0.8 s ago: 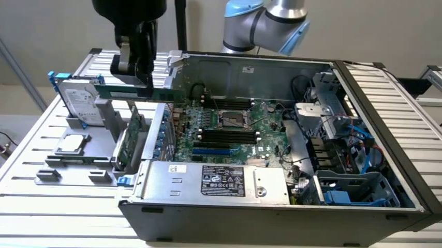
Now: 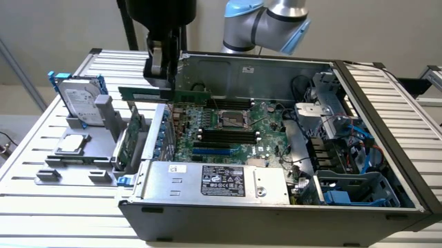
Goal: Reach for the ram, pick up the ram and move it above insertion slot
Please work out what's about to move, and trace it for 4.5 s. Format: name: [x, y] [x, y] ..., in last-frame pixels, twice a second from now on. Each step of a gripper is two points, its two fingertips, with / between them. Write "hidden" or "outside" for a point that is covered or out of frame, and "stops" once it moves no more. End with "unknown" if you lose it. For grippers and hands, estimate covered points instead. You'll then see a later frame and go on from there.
green RAM stick: [164, 96] [176, 96] [187, 95] [199, 95] [210, 94] [218, 93] [225, 91] [231, 90] [233, 90] [235, 90]
gripper: [172, 96]/[172, 97] [185, 97]/[185, 98] [197, 97]/[197, 98] [208, 96]/[208, 98] [217, 95]/[217, 97] [226, 94]/[226, 95] [232, 92]/[233, 93] [238, 91]/[238, 92] [242, 90]/[242, 91] [242, 90]/[242, 91]

